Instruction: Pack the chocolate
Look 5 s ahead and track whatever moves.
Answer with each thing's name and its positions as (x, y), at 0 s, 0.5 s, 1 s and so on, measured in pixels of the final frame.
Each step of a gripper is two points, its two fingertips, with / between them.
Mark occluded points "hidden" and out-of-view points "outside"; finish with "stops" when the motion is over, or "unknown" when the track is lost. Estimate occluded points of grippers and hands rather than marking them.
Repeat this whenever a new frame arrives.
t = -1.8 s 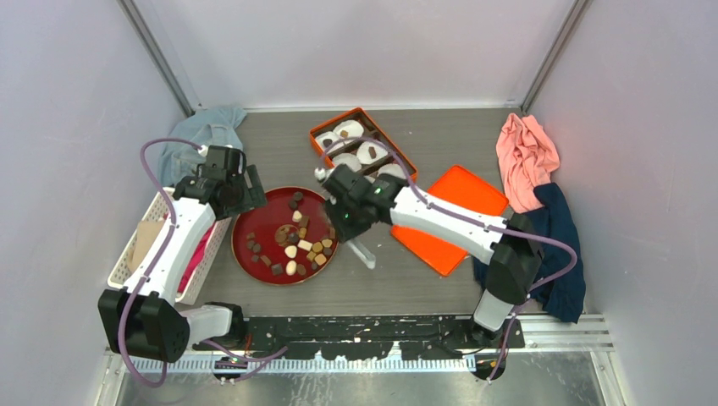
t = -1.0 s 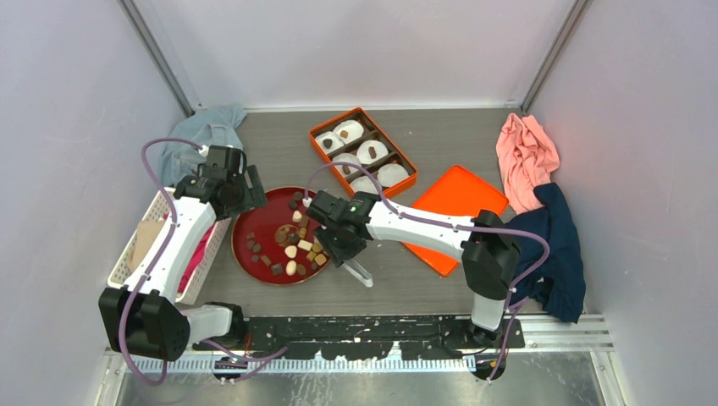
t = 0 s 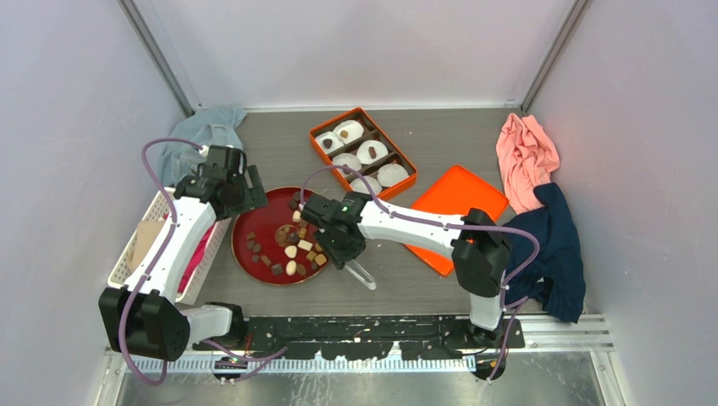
metal tongs: (344, 261) (345, 262) (342, 259) (340, 258) (337, 247) (359, 204) (371, 205) (378, 207) (378, 206) (378, 206) (363, 222)
caramel brown chocolate: (317, 247) hidden hidden hidden hidden hidden hidden hidden hidden (362, 188) hidden
robot's right gripper: (341, 266)/(352, 258) (343, 269)/(353, 258) (341, 267)/(350, 257) (340, 267)/(349, 257) (334, 254)/(343, 244) (350, 201)/(362, 196) (373, 204)/(385, 200) (375, 206)/(387, 203) (373, 207)/(386, 204) (373, 207)/(386, 204) (361, 209)/(371, 205)

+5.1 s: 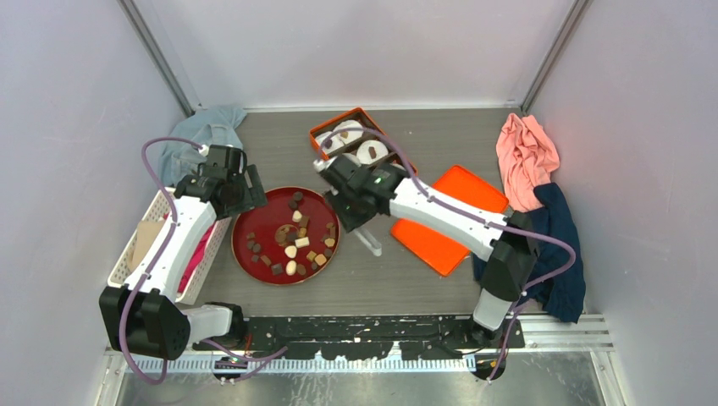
metal tongs: (357, 228) (338, 254) (333, 260) (331, 261) (330, 258) (347, 231) (396, 205) (401, 201) (401, 199) stops
white rectangular chocolate: (302, 242) (302, 242) (301, 242) (301, 240) hidden (317, 191) hidden hidden hidden hidden hidden
robot's right gripper: (347, 226)/(356, 220) (336, 257)/(345, 248) (331, 266)/(341, 256) (325, 267)/(335, 256) (324, 263)/(332, 255) (337, 231)/(346, 223) (393, 200)/(403, 198) (395, 200)/(406, 198) stops

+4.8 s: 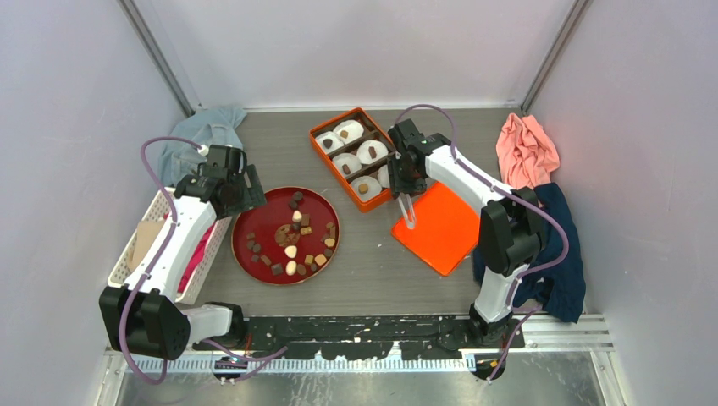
metal tongs: (403, 197) (408, 190) (414, 184) (433, 163) (450, 144) stops
orange box lid: (450, 220) (450, 220) (450, 220) (450, 220) (450, 220) (450, 220) (450, 220) (450, 221) (453, 224) (455, 226) (426, 193)
robot's left gripper: (230, 213)/(260, 203) (230, 213)/(260, 203) (230, 213)/(260, 203) (231, 213)/(260, 203) (231, 213)/(260, 203) (231, 213)/(260, 203) (239, 211)/(268, 201) (257, 208)/(285, 199) (259, 208)/(287, 200) (263, 202)/(290, 194) (287, 184)/(313, 179)
robot's right gripper: (395, 197)/(409, 196) (399, 195)/(408, 194) (410, 178)/(418, 177) (425, 167)/(433, 168) (448, 141)/(455, 144) (438, 141)/(457, 151) (447, 133)/(469, 145) (425, 195)/(444, 203) (421, 190)/(432, 194) (434, 191)/(434, 191) (419, 176)/(420, 176)

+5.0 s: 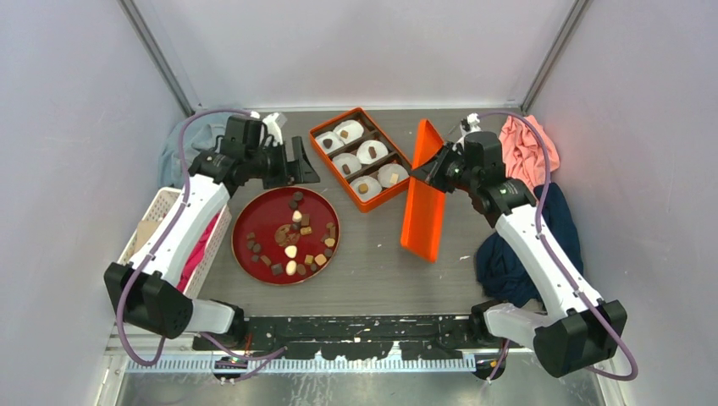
orange box lid: (424, 191) (404, 159) (392, 123) (392, 98) (392, 95) (390, 95) (384, 95) (376, 95) (368, 101) (358, 108) (349, 120)
robot's left gripper: (294, 183)/(319, 179) (315, 187)/(334, 183) (332, 167)/(349, 161) (357, 149)/(363, 139) (374, 143)/(372, 133) (376, 128)/(369, 121) (372, 124)/(365, 115) (352, 94)/(345, 88) (342, 87)/(340, 85) (331, 89)/(329, 87) (326, 108)/(324, 104)
robot's right gripper: (413, 173)/(413, 173) (396, 157)/(396, 157) (395, 112)/(395, 112) (407, 79)/(407, 79) (407, 79)/(407, 79) (404, 80)/(404, 81) (407, 83)/(406, 83) (409, 80)/(409, 80) (402, 82)/(397, 100) (396, 98)/(396, 113) (380, 109)/(381, 116)

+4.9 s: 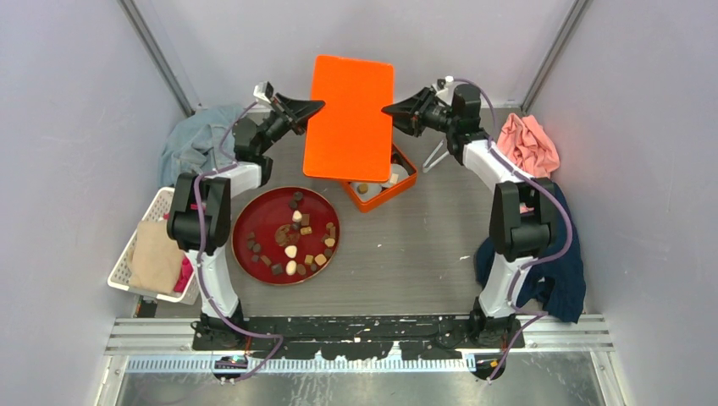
orange box lid: (349, 119) (349, 129) (350, 140) (355, 149) (359, 152) (363, 152) stops
robot's left gripper: (327, 105)/(325, 102) (332, 131)/(329, 121) (334, 155)/(336, 145) (340, 166)/(345, 156) (341, 170)/(348, 160) (344, 173)/(351, 163) (346, 174)/(355, 163) (345, 174)/(358, 160) (338, 179)/(354, 166) stops
robot's right gripper: (382, 111)/(382, 118) (371, 106)/(370, 111) (368, 114)/(369, 118) (373, 127)/(375, 131) (374, 126)/(377, 129) (375, 129)/(378, 133) (378, 128)/(381, 132) (379, 126)/(381, 129) (379, 129)/(382, 132) (379, 129)/(382, 132) (376, 124)/(386, 133)

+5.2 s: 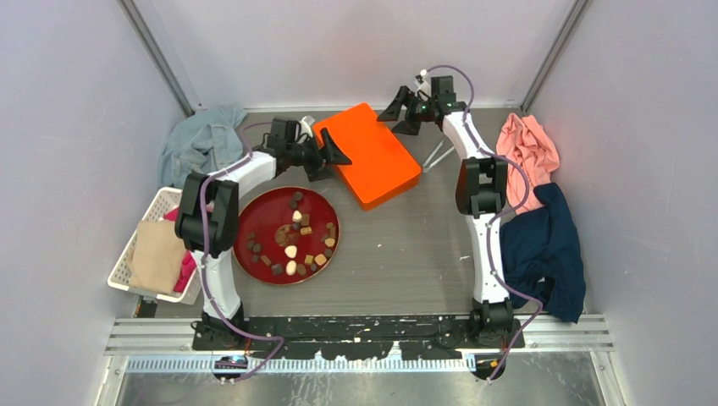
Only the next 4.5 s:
robot's left gripper: (335, 175)/(350, 162) (334, 171)/(350, 159) (314, 149)/(330, 135) (314, 155)/(330, 140) (314, 162)/(330, 147) (314, 163)/(330, 148) (326, 176)/(342, 162) (336, 167)/(352, 153) (333, 167)/(350, 154) (331, 161)/(348, 149)
robot's right gripper: (379, 120)/(392, 130) (399, 109)/(419, 122) (382, 167)/(411, 171) (375, 209)/(403, 209) (371, 205)/(397, 202) (372, 198)/(397, 193) (371, 172)/(398, 169) (386, 164)/(414, 165) stops

